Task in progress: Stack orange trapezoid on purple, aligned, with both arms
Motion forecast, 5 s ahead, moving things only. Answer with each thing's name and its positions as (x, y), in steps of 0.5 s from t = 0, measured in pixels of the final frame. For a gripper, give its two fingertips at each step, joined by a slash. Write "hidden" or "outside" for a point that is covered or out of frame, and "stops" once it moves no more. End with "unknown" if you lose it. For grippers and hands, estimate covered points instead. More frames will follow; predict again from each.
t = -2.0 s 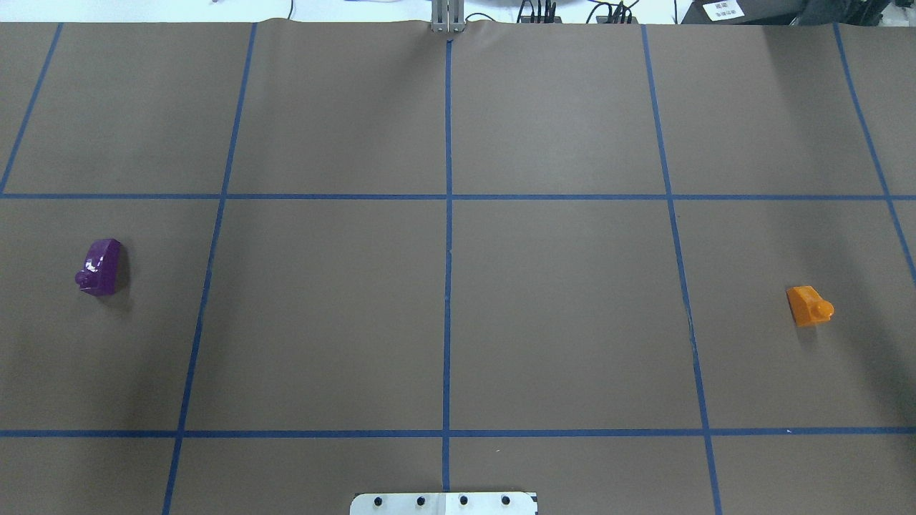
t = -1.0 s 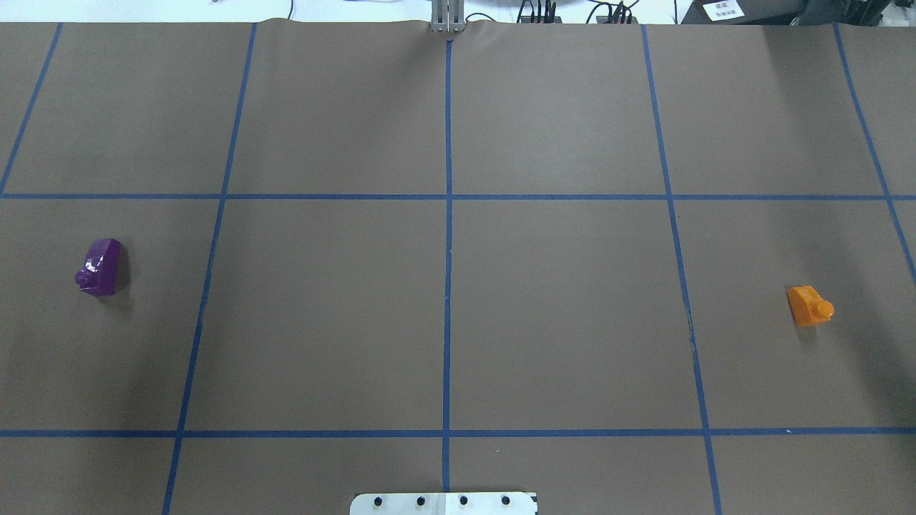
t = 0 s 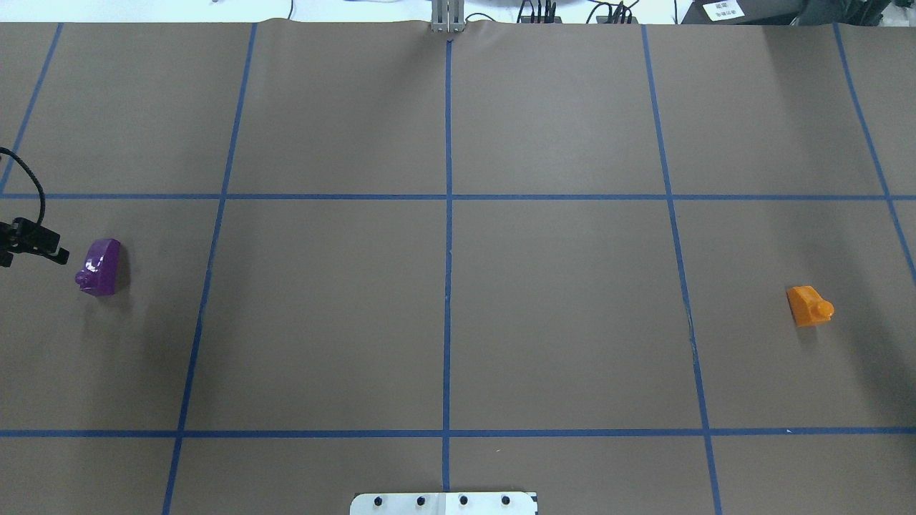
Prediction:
purple trapezoid block: (99, 267) (99, 267) (99, 267) (103, 264) (136, 240) (271, 227) (417, 246) (458, 246) (460, 250) (457, 248) (453, 247)
robot's left gripper: (9, 261)/(61, 259) (57, 289)/(108, 285) (81, 280)/(129, 276) (91, 276)/(124, 274) (134, 248)/(153, 247) (263, 234)/(284, 232) (404, 252)/(425, 253) (448, 253)/(468, 254) (449, 255)/(468, 256) (445, 251)/(465, 253) (442, 250)/(461, 252)

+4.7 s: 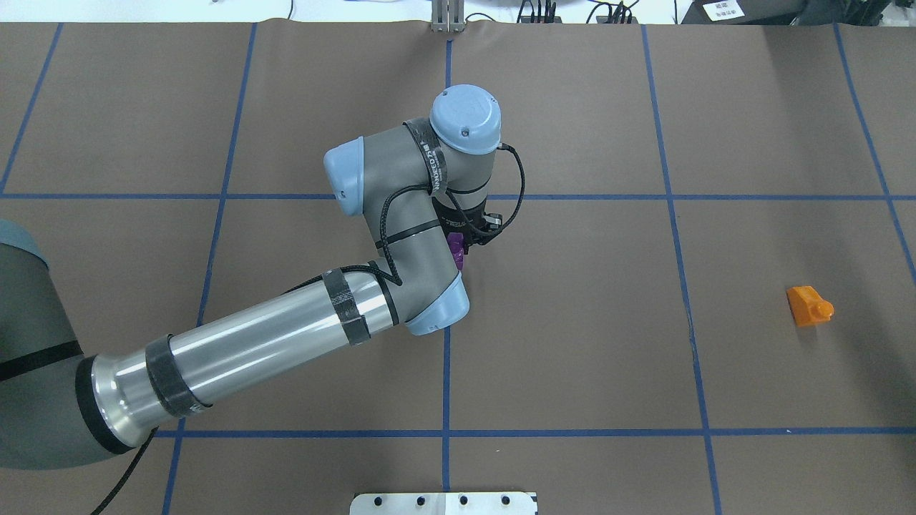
robot's left gripper: (444, 249)/(463, 251) (441, 251)/(460, 253) (439, 252)/(458, 254) (439, 253)/(458, 254) (437, 255)/(456, 256) (425, 248)/(475, 251) (395, 219)/(451, 218) (304, 228)/(361, 225) (291, 229)/(348, 225) stops
robot's right gripper: outside outside outside outside outside outside (913, 228)/outside (857, 247)/(908, 244) (799, 280)/(849, 277) (777, 301)/(825, 297) (778, 314)/(816, 310)

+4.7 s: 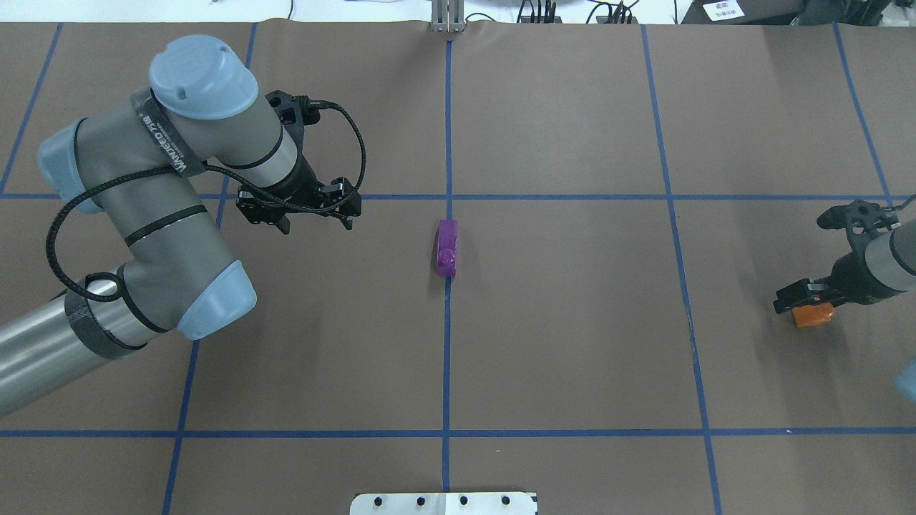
orange trapezoid block: (809, 306) (788, 286) (767, 266) (656, 208) (488, 209) (443, 229) (438, 235) (440, 240) stops
robot's left gripper: (291, 229)/(348, 225) (291, 229)/(348, 225) (266, 224)/(322, 224) (188, 221)/(244, 229) (161, 223)/(217, 232) stops
robot's right gripper: (775, 308)/(822, 304) (789, 318)/(810, 315) (768, 295)/(785, 293) (650, 213)/(668, 212) (476, 218)/(496, 218) (426, 241)/(447, 241) (432, 246)/(452, 246) (432, 252)/(452, 252) stops

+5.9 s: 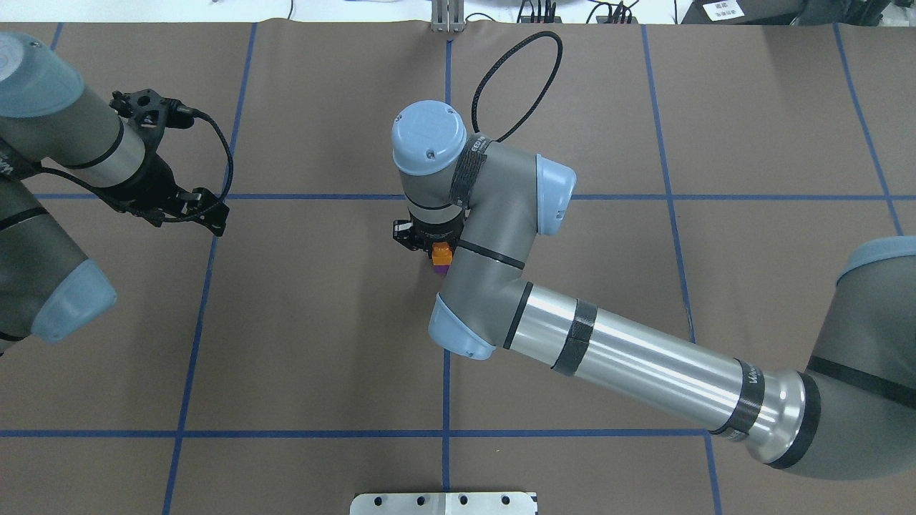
robot's left gripper: (164, 222)/(220, 231) (164, 221)/(221, 230) (164, 221)/(220, 230) (164, 220)/(220, 229) (137, 206)/(194, 215) (9, 185)/(66, 198) outside outside outside outside outside
robot's right gripper: (432, 255)/(451, 255) (432, 255)/(451, 255) (426, 257)/(456, 257) (411, 245)/(465, 245) (498, 217)/(556, 222) (700, 186)/(758, 185) (900, 186)/outside outside outside outside outside

